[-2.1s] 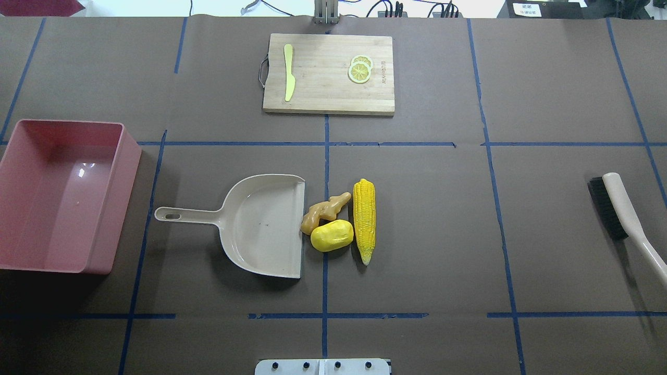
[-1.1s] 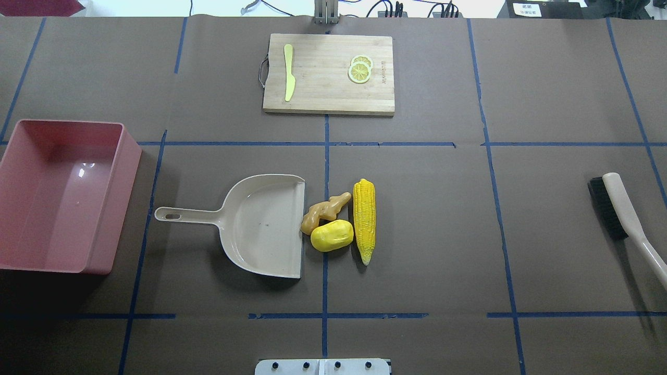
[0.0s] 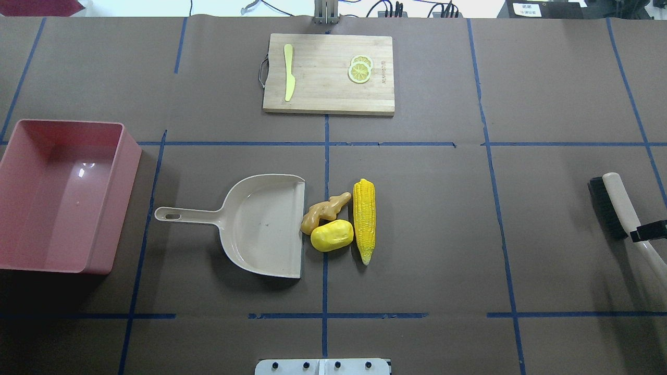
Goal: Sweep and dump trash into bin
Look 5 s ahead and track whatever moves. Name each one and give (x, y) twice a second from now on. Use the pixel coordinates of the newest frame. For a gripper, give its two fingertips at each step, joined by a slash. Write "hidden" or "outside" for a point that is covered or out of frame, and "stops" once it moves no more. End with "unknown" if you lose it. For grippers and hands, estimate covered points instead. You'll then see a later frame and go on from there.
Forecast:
beige hand brush with black bristles: (628, 224) (626, 222) (624, 221) (621, 219) (600, 201) (562, 187) (531, 185) (522, 190) (516, 195) stops
robot's left gripper: outside outside outside outside outside outside (74, 106)/(79, 140) (143, 127)/(142, 164) (188, 160)/(188, 199) (216, 192)/(215, 232) (220, 203)/(218, 242)
robot's right gripper: (631, 237)/(665, 233) (627, 256)/(659, 250) (633, 258)/(647, 255) (628, 256)/(639, 254) (603, 233)/(614, 232) (556, 218)/(567, 218) (525, 216)/(536, 216) (520, 221)/(531, 220) (513, 227)/(525, 226) stops

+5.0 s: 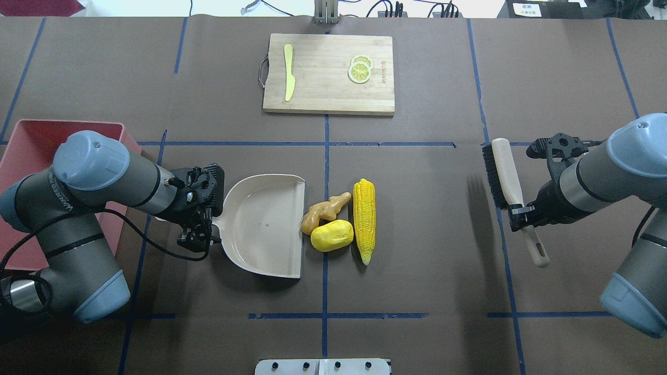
beige hand brush with black bristles: (513, 196) (512, 196) (511, 199) (510, 199) (510, 200) (510, 200) (510, 200) (510, 200) (507, 203) (477, 214) (429, 236)
beige dustpan: (253, 224) (253, 224) (253, 224) (253, 221) (252, 217) (250, 213) (247, 208) (254, 213) (259, 214) stops
robot's left gripper: (220, 203)/(218, 242) (214, 206)/(212, 245) (213, 209)/(211, 246) (215, 213)/(214, 243) (216, 219)/(215, 232) (212, 210)/(211, 223) (208, 206)/(207, 219) (215, 209)/(214, 223) (221, 212)/(220, 225) stops
robot's right gripper: (511, 227)/(522, 226) (510, 228)/(521, 227) (509, 230)/(520, 229) (508, 231)/(520, 229) (508, 231)/(519, 230) (508, 232)/(519, 231) (508, 232)/(519, 231) (507, 232)/(519, 231) (505, 234)/(516, 233) (468, 247)/(479, 247) (422, 271)/(434, 270)

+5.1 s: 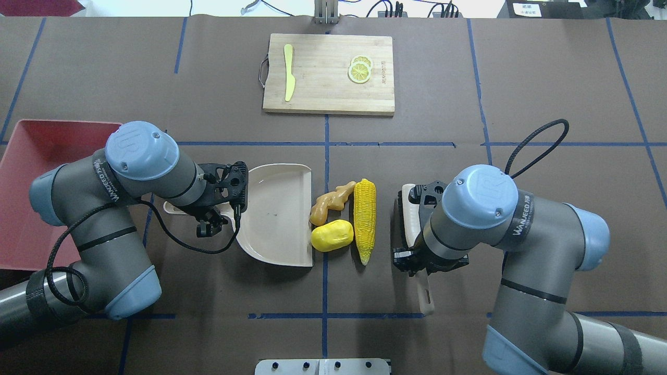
beige hand brush with black bristles: (415, 243) (401, 242) (388, 241) (374, 240) (358, 240) (341, 241) (329, 243) (312, 243) (299, 245) stops
yellow corn cob: (365, 220) (361, 220) (357, 220) (352, 220) (338, 219) (323, 219) (313, 219) (294, 219) (280, 218) stops
tan ginger root: (331, 202) (330, 201) (329, 200) (327, 199) (314, 194) (301, 188) (293, 185) (273, 184) (257, 186) stops
yellow oval potato: (332, 235) (329, 236) (326, 237) (323, 237) (312, 240) (300, 242) (291, 242) (274, 240) (259, 236) stops
robot's right gripper: (411, 273)/(423, 273) (389, 271)/(401, 270) (376, 269)/(387, 269) (361, 270)/(372, 270) (344, 269)/(356, 269) (333, 272)/(345, 272) (319, 275)/(331, 274) (306, 273)/(317, 273) (293, 276)/(305, 275) (287, 277)/(299, 276) (286, 274)/(298, 273)

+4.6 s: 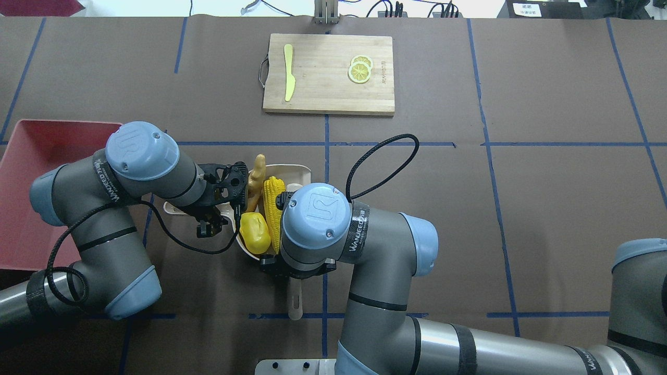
beige hand brush with black bristles: (292, 245) (297, 244) (311, 244) (326, 244) (351, 238) (371, 233) (376, 230) stops
beige dustpan: (263, 214) (263, 214) (263, 213) (263, 213) (266, 208) (261, 183) (223, 148) (156, 123) (74, 117) (46, 122) (21, 127)
yellow corn cob: (276, 218) (276, 216) (279, 215) (282, 215) (286, 210) (280, 184) (244, 149) (177, 124) (99, 119) (66, 124) (37, 130)
tan ginger root: (255, 184) (255, 184) (258, 184) (261, 183) (262, 180) (251, 157) (211, 125) (140, 100) (62, 92) hidden hidden
yellow oval potato: (255, 232) (255, 232) (256, 233) (257, 233) (261, 229) (255, 208) (219, 176) (152, 152) (70, 146) hidden hidden
robot's left gripper: (225, 211)/(224, 225) (225, 211)/(224, 225) (225, 211)/(224, 224) (225, 210)/(224, 224) (229, 206)/(229, 220) (223, 190)/(223, 204) (186, 163)/(188, 176) (113, 141)/(116, 155) (31, 130)/(32, 145) outside outside
robot's right gripper: (286, 276)/(298, 276) (288, 274)/(300, 273) (298, 276)/(311, 276) (315, 277)/(328, 276) (355, 267)/(367, 266) (372, 265)/(384, 264) stops

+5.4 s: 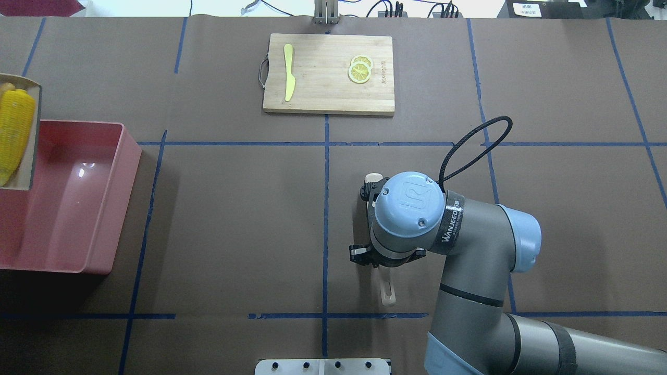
beige dustpan: (0, 131) (4, 139) (8, 141) (24, 107) (80, 120) (148, 157) (212, 196) (249, 213) (263, 217) (268, 218) (269, 218)
yellow corn cob: (12, 135) (102, 201) (102, 200) (102, 200) (102, 200) (102, 200) (102, 200) hidden hidden hidden hidden
tan ginger root: hidden (65, 219) (79, 222) (79, 222) (79, 222) (79, 222) (79, 222) hidden hidden (79, 222) hidden
yellow oval potato: hidden (28, 199) (45, 202) (45, 202) (45, 202) (45, 202) hidden hidden hidden (45, 202) (45, 202)
robot's left gripper: outside outside outside outside (9, 101)/(6, 117) (113, 156)/(109, 171) (175, 195)/(173, 209) (214, 212)/(213, 226) (230, 213)/(229, 227) (235, 209)/(233, 235) (227, 186)/(226, 224)

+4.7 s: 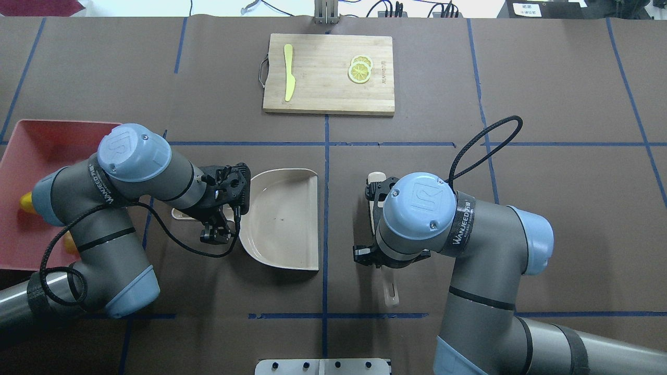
beige hand brush with black bristles: (380, 232) (381, 230) (380, 229) (381, 228) (381, 224) (381, 222) (388, 216) (424, 205) (499, 193) (574, 196) (614, 219)
robot's left gripper: (234, 202)/(232, 235) (213, 168)/(214, 207) (142, 129)/(151, 169) (27, 112)/(53, 146) outside outside outside outside outside outside outside
robot's right gripper: (377, 264)/(389, 263) (377, 263)/(389, 262) (377, 262)/(389, 261) (376, 260)/(388, 259) (377, 256)/(389, 255) (376, 254)/(389, 254) (378, 252)/(390, 251) (411, 232)/(423, 232) (492, 220)/(505, 218) (579, 229)/(591, 227) (619, 252)/(631, 251)

